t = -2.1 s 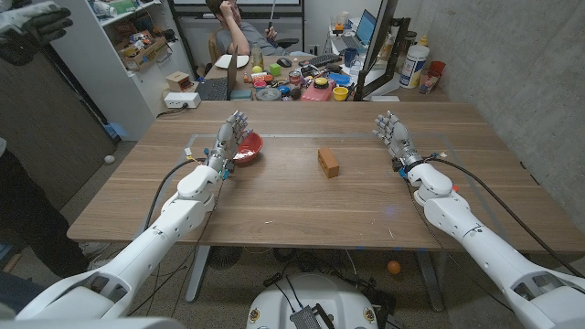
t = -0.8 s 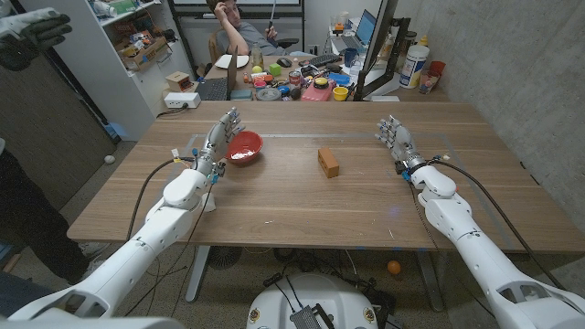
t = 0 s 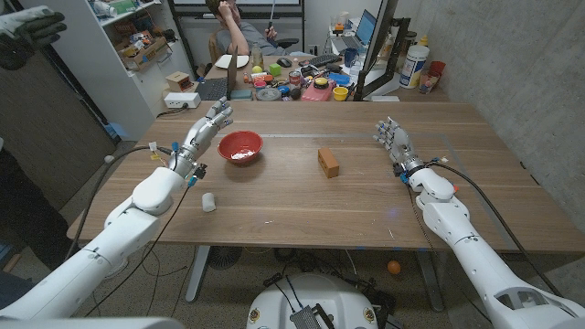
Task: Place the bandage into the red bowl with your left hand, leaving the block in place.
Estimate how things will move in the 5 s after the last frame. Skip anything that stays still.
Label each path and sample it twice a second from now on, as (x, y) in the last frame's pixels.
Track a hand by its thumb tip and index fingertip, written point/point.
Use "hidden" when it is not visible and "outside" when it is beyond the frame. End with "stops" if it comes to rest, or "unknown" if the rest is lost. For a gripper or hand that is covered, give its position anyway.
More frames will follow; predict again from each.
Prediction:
left robot hand: (232, 121)/(225, 100) (238, 118)/(232, 96) (241, 126)/(238, 94) (232, 134)/(229, 94) (217, 140)/(213, 98) (203, 147)/(198, 103) (207, 155)/(205, 114) (211, 164)/(212, 124) (215, 172)/(218, 134) (212, 180)/(219, 144) (209, 190)/(220, 155)

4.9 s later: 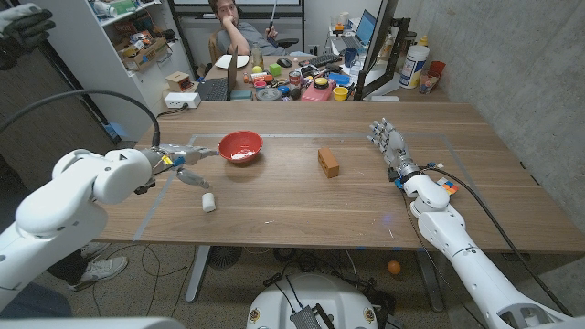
white bandage roll: (208, 202) (208, 202) (208, 202) (208, 202) (208, 202) (208, 202) (208, 202) (208, 199) (209, 193) (209, 182) (207, 171)
left robot hand: (209, 187)/(219, 153) (210, 197)/(221, 162) (211, 202)/(223, 168) (211, 207)/(225, 175) (209, 210)/(226, 183) (209, 218)/(223, 187) (210, 213)/(223, 191) (211, 206)/(219, 196) (211, 197)/(218, 193) (210, 187)/(218, 184) (209, 175)/(218, 173)

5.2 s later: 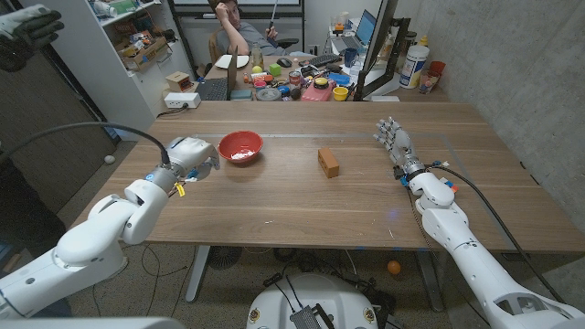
white bandage roll: (207, 165) (207, 152) (206, 143) (205, 138) (203, 133) (205, 128) (215, 124) (228, 122) (234, 126) (238, 132) (240, 139)
left robot hand: (208, 170)/(218, 168) (209, 156)/(218, 156) (209, 147)/(218, 149) (207, 141)/(216, 144) (206, 137)/(215, 139) (208, 131)/(216, 134) (219, 127)/(226, 128) (231, 125)/(238, 126) (237, 129)/(244, 131) (239, 136)/(246, 136) (242, 143)/(249, 143)
right robot hand: (379, 139)/(390, 117) (379, 139)/(390, 117) (379, 139)/(390, 117) (378, 137)/(389, 116) (376, 135)/(386, 114) (372, 133)/(381, 111) (369, 130)/(377, 108) (368, 129)/(376, 107) stops

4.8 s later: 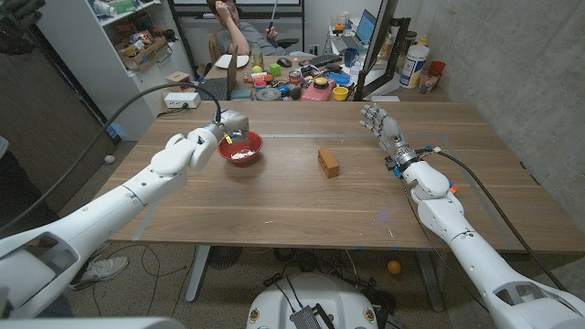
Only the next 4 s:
left robot hand: (240, 140)/(248, 140) (244, 147)/(252, 147) (244, 151)/(252, 151) (243, 154)/(251, 151) (242, 150)/(250, 145) (240, 142)/(245, 136) (237, 129)/(240, 120) (235, 115)/(235, 101) (233, 100)/(230, 79)

